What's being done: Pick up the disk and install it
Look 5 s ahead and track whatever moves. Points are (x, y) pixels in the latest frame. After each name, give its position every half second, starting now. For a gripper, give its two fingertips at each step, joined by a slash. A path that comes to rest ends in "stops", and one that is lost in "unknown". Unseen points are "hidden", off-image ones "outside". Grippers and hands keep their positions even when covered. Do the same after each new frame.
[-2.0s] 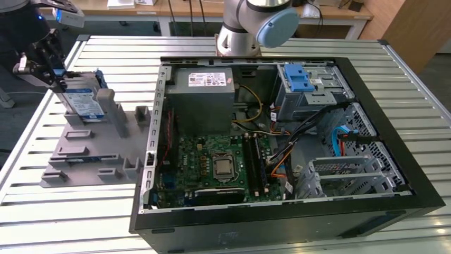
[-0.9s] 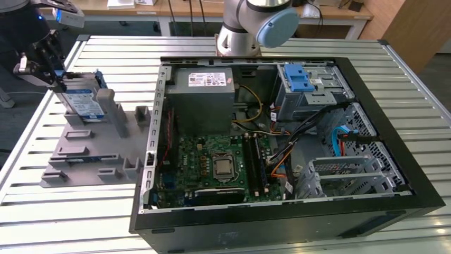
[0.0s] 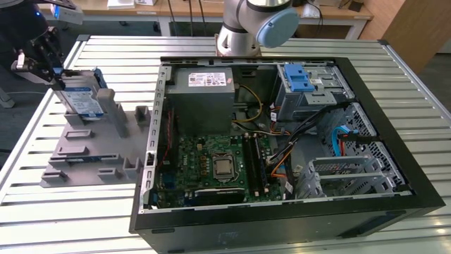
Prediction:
hard disk in blue caddy: (83, 96) (83, 96) (82, 95) (82, 94) (81, 93) (81, 92) (80, 91) (79, 90) (78, 89) stops
gripper: (64, 81)/(60, 89) (64, 80)/(60, 89) (64, 80)/(60, 89) (64, 80)/(59, 88) (63, 78)/(59, 87) (62, 77)/(58, 86) (61, 76)/(57, 84) (60, 74)/(56, 83) (59, 73)/(55, 81) (58, 71)/(54, 80) (57, 69)/(53, 78)

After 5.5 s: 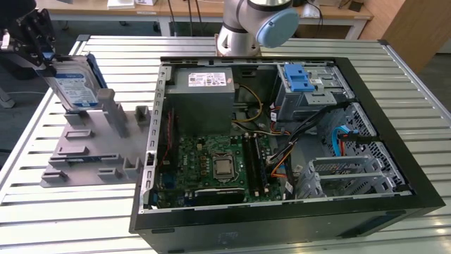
hard disk in blue caddy: (76, 84) (75, 83) (75, 81) (74, 80) (73, 79) (72, 78) (72, 76) (71, 75) (70, 74) stops
gripper: (56, 68)/(52, 76) (55, 66)/(51, 75) (54, 64)/(49, 73) (53, 63)/(48, 72) (53, 62)/(48, 70) (52, 60)/(47, 69) (51, 59)/(46, 68) (50, 58)/(45, 67) (49, 56)/(44, 65) stops

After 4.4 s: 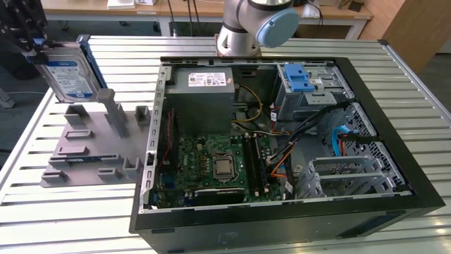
hard disk in blue caddy: (70, 73) (69, 72) (68, 71) (68, 70) (67, 69) (66, 67) (65, 66) (64, 64) (64, 62) stops
gripper: (49, 55)/(43, 64) (48, 54)/(43, 63) (47, 53)/(42, 62) (47, 52)/(41, 61) (46, 51)/(40, 59) (45, 49)/(39, 58) (44, 48)/(38, 57) (43, 46)/(37, 55) (42, 44)/(36, 53) (41, 42)/(35, 51) (40, 41)/(34, 50)

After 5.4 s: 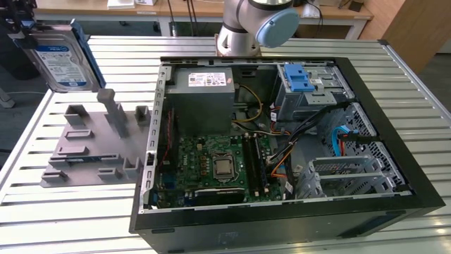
hard disk in blue caddy: (61, 59) (60, 57) (60, 56) (59, 54) (58, 53) (57, 51) (56, 49) (55, 48) (54, 46) stops
gripper: (39, 40)/(33, 48) (38, 38)/(32, 47) (37, 37)/(31, 45) (36, 35)/(30, 44) (35, 33)/(29, 42) (34, 31)/(28, 40) (33, 29)/(26, 38) (31, 27)/(25, 36) (30, 25)/(23, 34) (29, 23)/(22, 32) (28, 21)/(21, 30)

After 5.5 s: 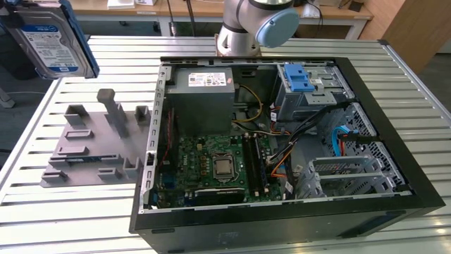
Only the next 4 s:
hard disk in blue caddy: (51, 42) (51, 40) (50, 38) (49, 36) (48, 35) (47, 33) (46, 31) (45, 29) (43, 25)
gripper: (26, 19)/(20, 28) (25, 18)/(18, 26) (24, 16)/(17, 24) (23, 14)/(16, 22) (22, 12)/(14, 20) (20, 9)/(13, 18) (18, 7)/(11, 15) (17, 4)/(9, 12) outside/(6, 8)

